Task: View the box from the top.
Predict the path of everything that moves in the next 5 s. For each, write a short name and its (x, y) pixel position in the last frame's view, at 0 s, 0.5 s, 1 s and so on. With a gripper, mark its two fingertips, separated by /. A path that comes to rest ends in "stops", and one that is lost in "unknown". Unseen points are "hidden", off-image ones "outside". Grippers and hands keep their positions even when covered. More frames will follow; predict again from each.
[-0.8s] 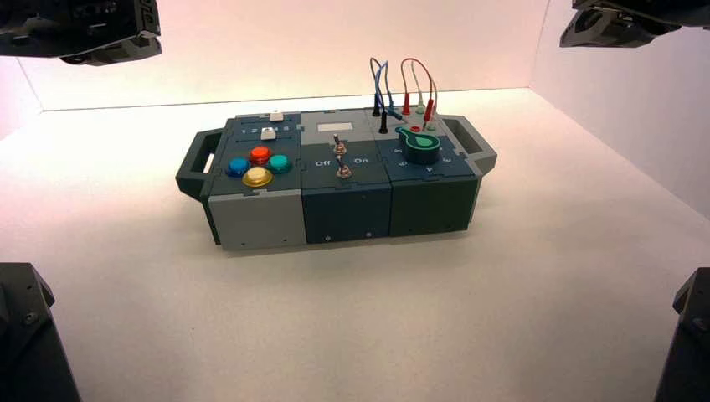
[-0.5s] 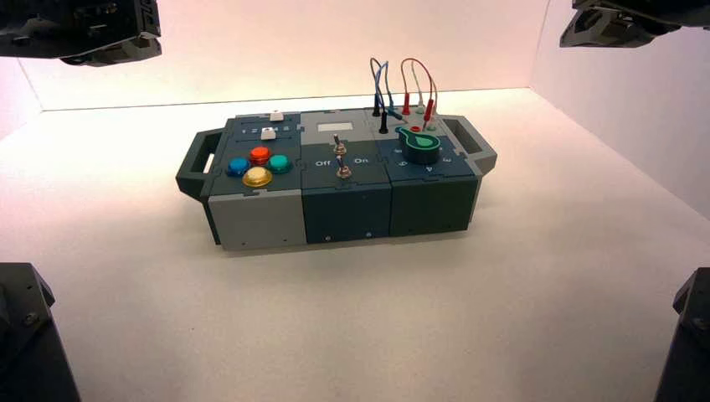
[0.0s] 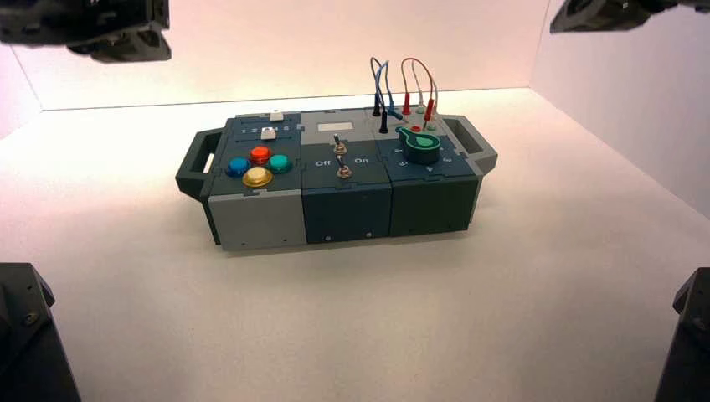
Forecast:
left gripper: (171, 57)/(166, 57) (177, 10)/(173, 10) (164, 8)/(160, 8) (150, 6)/(146, 6) (136, 4)/(133, 4) (127, 25)/(122, 26) (123, 35)/(117, 37) (122, 39)/(116, 41) (122, 42)/(115, 44) (130, 54)/(122, 56) (140, 57)/(132, 59)
right gripper: (550, 31)/(555, 31) outside outside outside outside outside outside outside (478, 18)/(483, 20) (453, 27)/(459, 29) (443, 26)/(448, 29)

